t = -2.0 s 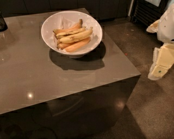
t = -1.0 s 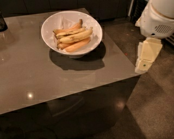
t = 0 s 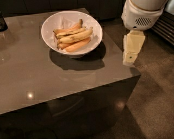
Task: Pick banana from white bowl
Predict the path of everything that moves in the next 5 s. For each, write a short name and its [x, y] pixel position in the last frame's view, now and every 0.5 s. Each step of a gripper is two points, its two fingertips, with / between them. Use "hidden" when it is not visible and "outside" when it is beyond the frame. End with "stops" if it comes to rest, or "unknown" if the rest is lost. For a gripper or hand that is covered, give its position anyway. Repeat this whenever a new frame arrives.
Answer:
robot gripper: [127, 64]/[124, 18] [117, 55]/[114, 12] [107, 47]/[103, 7] [107, 46]/[102, 6] [102, 42]/[97, 4] [100, 41]/[96, 5] [98, 40]/[94, 6] [95, 38]/[91, 11] [93, 36]/[89, 13] [91, 35]/[87, 15] [89, 35]/[85, 17]

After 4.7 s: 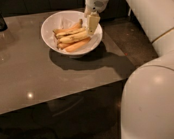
spotted yellow banana: [77, 37] [77, 37] [77, 37] [77, 37] [77, 37] [77, 37] [77, 37] [76, 37] [76, 35] [76, 33] [77, 31]
robot gripper: [89, 35]/[86, 16] [88, 36]/[84, 17] [88, 36]/[84, 20] [88, 38]/[85, 22] [89, 39]/[86, 25] [89, 39]/[86, 27] [88, 38]/[86, 29] [88, 39]/[86, 30] [87, 37]/[86, 28] [86, 34]/[85, 25] [86, 31]/[85, 22]

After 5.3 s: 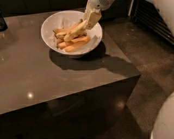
spotted yellow banana: [77, 30] [78, 27] [78, 25] [77, 23] [75, 21] [73, 20] [72, 20] [70, 22] [73, 32] [78, 32] [85, 34]
robot gripper: [86, 29]/[85, 20] [85, 26]/[83, 16] [83, 23]/[82, 13] [81, 20]/[80, 10] [78, 18]/[77, 7] [76, 16]/[74, 5] [74, 17]/[73, 5] [72, 19]/[71, 7] [76, 30]/[74, 17] [80, 30]/[79, 17] [87, 33]/[88, 18]

